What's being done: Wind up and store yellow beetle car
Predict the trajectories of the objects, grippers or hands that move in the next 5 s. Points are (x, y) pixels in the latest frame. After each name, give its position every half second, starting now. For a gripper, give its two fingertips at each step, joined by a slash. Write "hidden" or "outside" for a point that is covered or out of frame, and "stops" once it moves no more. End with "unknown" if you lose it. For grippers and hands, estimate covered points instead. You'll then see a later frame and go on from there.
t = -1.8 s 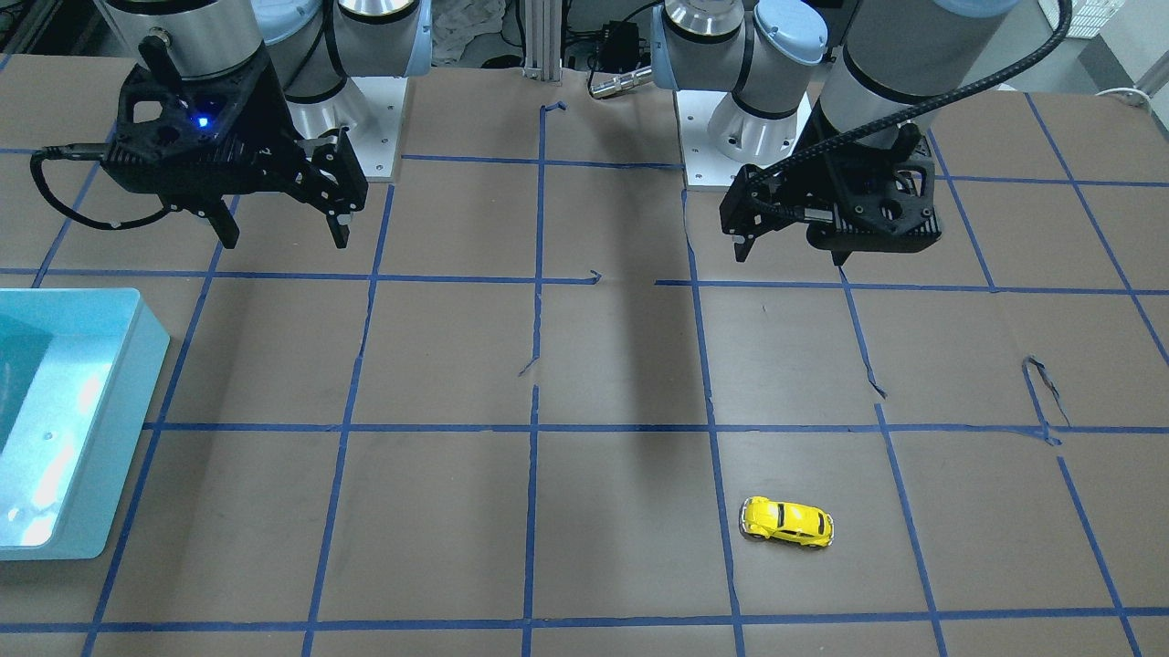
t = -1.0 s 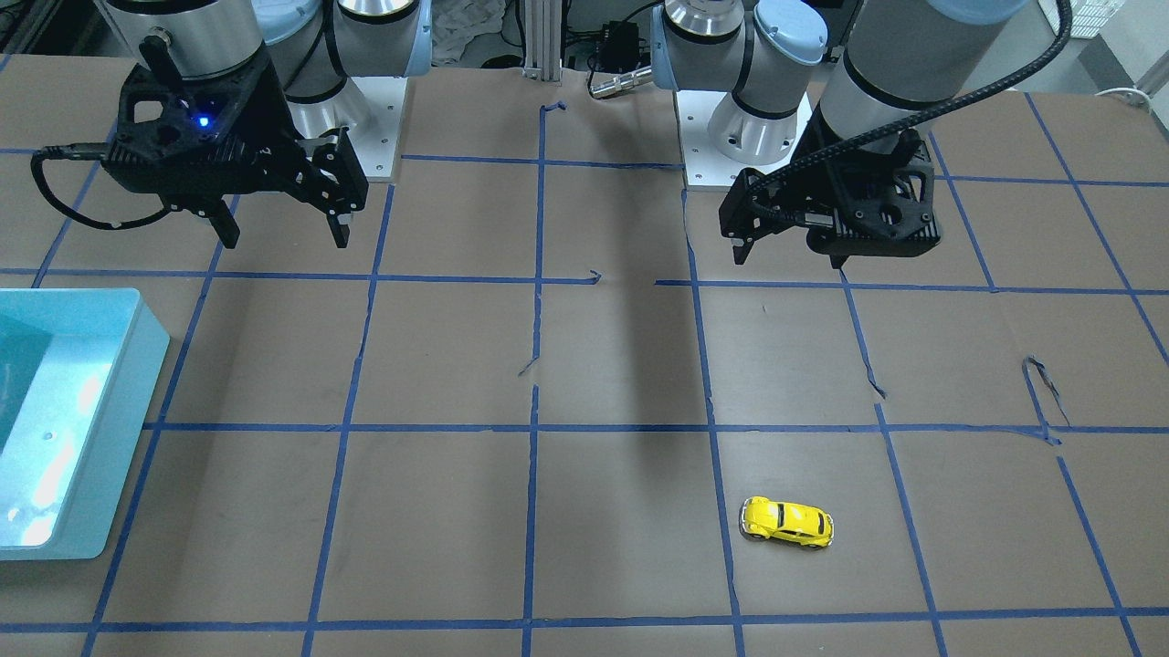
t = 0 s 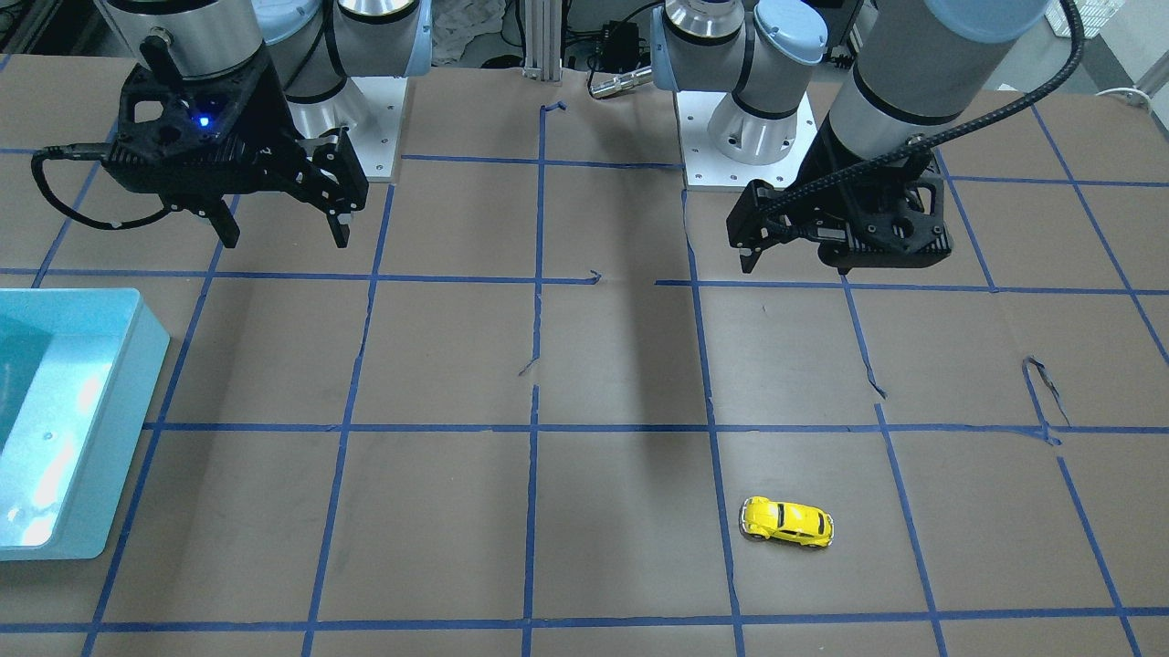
robot's left gripper: (833, 267)/(747, 266) (833, 269)/(747, 268) (832, 270)/(746, 269) (830, 270)/(744, 268) (827, 272)/(742, 271) (831, 295)/(755, 317) (835, 349)/(791, 403) (811, 395)/(793, 461) (791, 452)/(782, 520) (798, 484)/(792, 553) (792, 495)/(788, 547)

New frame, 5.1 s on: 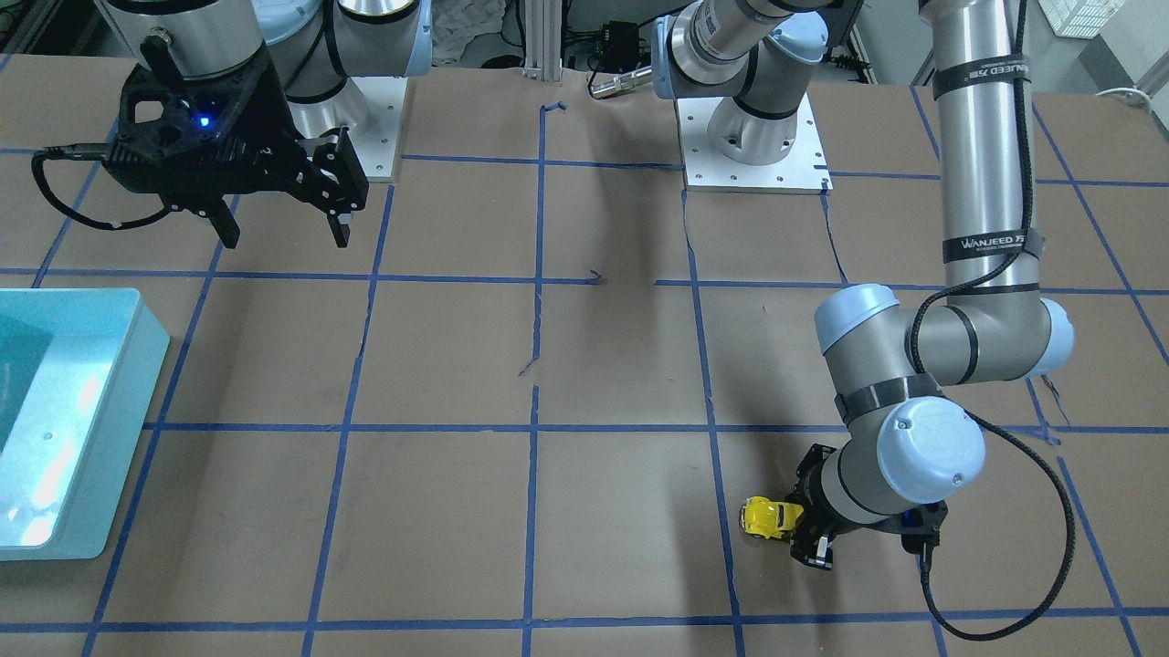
yellow beetle toy car: (787, 520) (792, 518) (797, 518) (801, 518) (805, 518) (814, 518) (824, 518) (833, 517) (840, 515) (840, 515) (804, 514)
robot's left gripper: (791, 498)/(788, 544) (794, 503)/(793, 535) (784, 500)/(786, 533) (784, 501)/(786, 533) (802, 502)/(806, 534) (809, 501)/(814, 533) (821, 501)/(826, 533) (831, 500)/(836, 532) (840, 499)/(844, 531) (844, 498)/(849, 533) (857, 481)/(870, 552)

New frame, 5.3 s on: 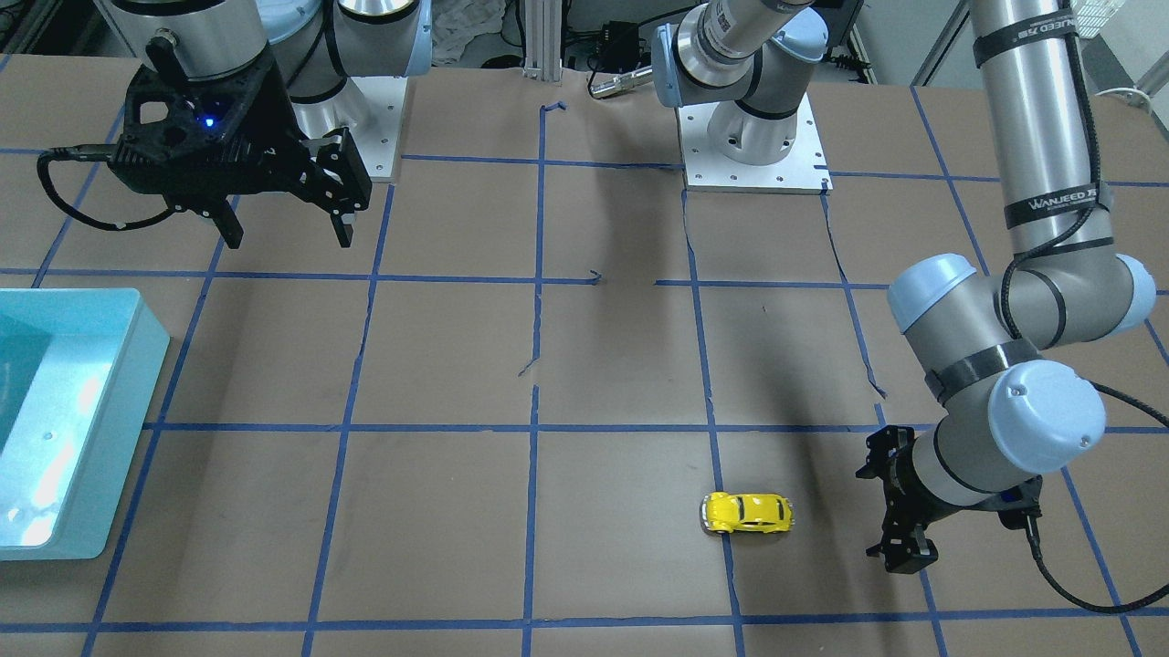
yellow beetle toy car: (747, 513) (601, 510) (465, 507) (428, 507) (407, 507) (407, 507) (407, 507) (407, 507) (403, 508) (390, 510) (324, 493)
robot's left gripper: (867, 476)/(874, 548) (925, 433)/(884, 491) (866, 327)/(786, 355) (841, 280)/(759, 298) (823, 273)/(738, 276) (816, 271)/(732, 272) (819, 249)/(737, 252) (833, 245)/(749, 249) stops
robot's right gripper: (344, 242)/(243, 243) (344, 243)/(243, 244) (340, 242)/(238, 242) (351, 277)/(256, 276) (376, 372)/(289, 380) (394, 422)/(332, 477) (406, 447)/(382, 517) (407, 474)/(400, 543) (403, 486)/(399, 544) (399, 499)/(398, 533) (311, 477)/(306, 514)

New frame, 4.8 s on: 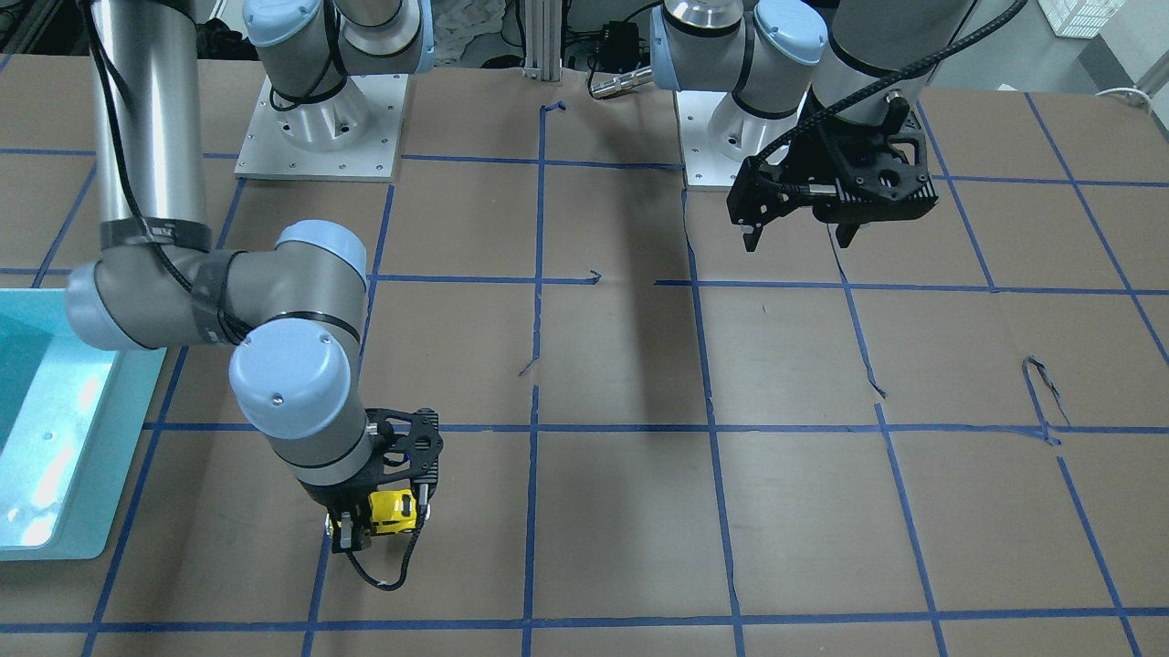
yellow beetle toy car: (382, 511) (243, 468) (104, 424) (5, 396) (18, 408) (31, 421) (40, 431) stops
robot's left gripper: (834, 242)/(751, 246) (833, 241)/(750, 245) (828, 242)/(746, 245) (825, 244)/(743, 248) (815, 243)/(734, 245) (796, 235)/(715, 232) (815, 235)/(732, 230) stops
robot's right gripper: (368, 495)/(366, 529) (193, 443)/(182, 482) (9, 383)/outside outside (22, 408)/(9, 440) (32, 413)/(18, 446) outside outside outside (182, 221)/(74, 274) (296, 229)/(186, 252)

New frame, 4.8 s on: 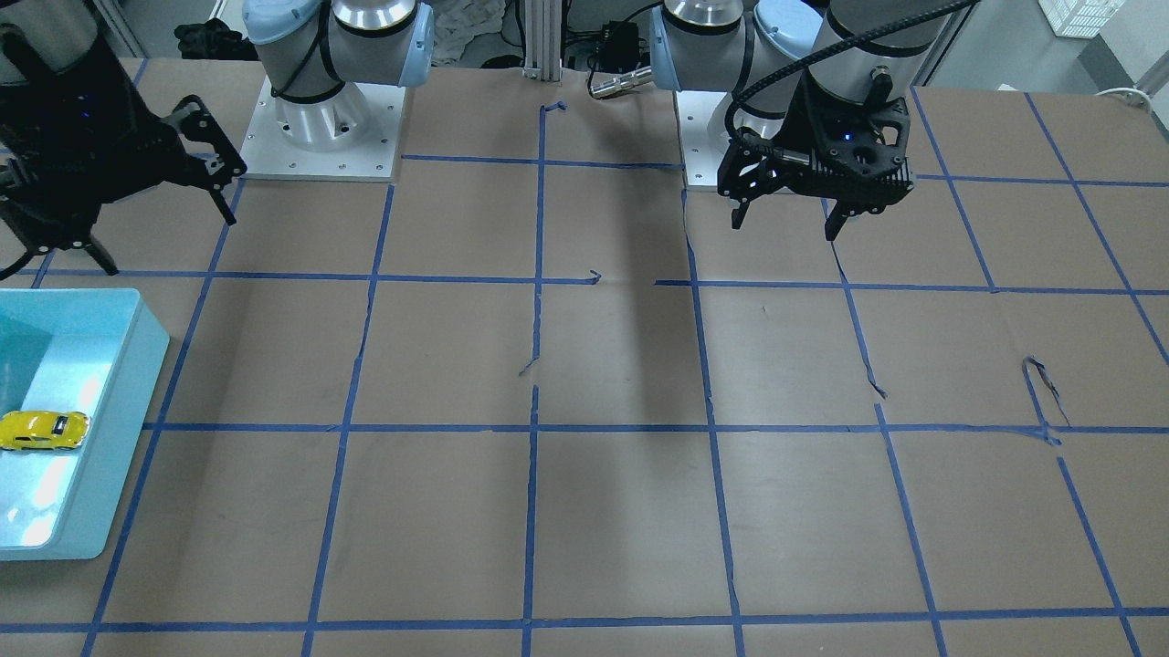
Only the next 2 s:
robot's right gripper: (258, 224)/(148, 259) (319, 247)/(210, 259) (324, 277)/(217, 287) (323, 257)/(219, 262) (323, 249)/(220, 246)

